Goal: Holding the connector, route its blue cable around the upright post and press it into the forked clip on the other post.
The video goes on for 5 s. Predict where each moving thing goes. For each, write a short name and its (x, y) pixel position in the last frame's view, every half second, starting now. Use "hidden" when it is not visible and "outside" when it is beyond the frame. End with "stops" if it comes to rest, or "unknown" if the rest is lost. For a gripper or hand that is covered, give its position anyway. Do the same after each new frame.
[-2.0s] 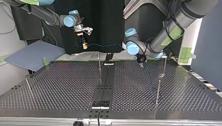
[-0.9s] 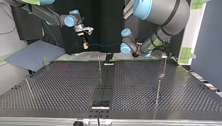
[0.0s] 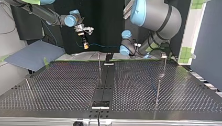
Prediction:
robot's left gripper: (132, 56) (128, 58) (127, 55) (129, 54) (133, 55) (135, 56) (136, 56) (136, 54) (135, 51) (131, 51) (129, 51)

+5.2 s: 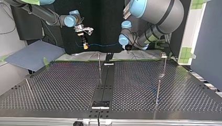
robot's left gripper: (129, 51) (124, 49) (120, 50) (116, 49) (110, 48) (106, 48) (107, 49) (107, 49) (110, 50) (113, 52) (114, 51)

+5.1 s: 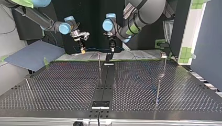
thin blue cable: (118, 48) (117, 49) (116, 52) (116, 53) (115, 55) (114, 57) (114, 58) (113, 59) (113, 58) stops
robot's left gripper: (113, 51) (109, 51) (108, 53) (108, 55) (108, 56) (107, 57) (108, 61) (108, 61) (108, 58) (102, 53) (100, 47)
robot's right gripper: (84, 51) (82, 52) (80, 53) (80, 53) (80, 53) (78, 54) (77, 57) stops

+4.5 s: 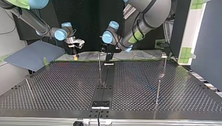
robot's left gripper: (102, 53) (100, 47) (100, 47) (101, 47) (101, 47) (103, 47) (103, 47) (99, 44) (100, 43) (103, 41) (103, 39)

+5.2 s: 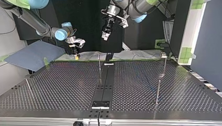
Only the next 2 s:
robot's left gripper: (104, 38) (108, 34) (113, 27) (119, 21) (125, 13)

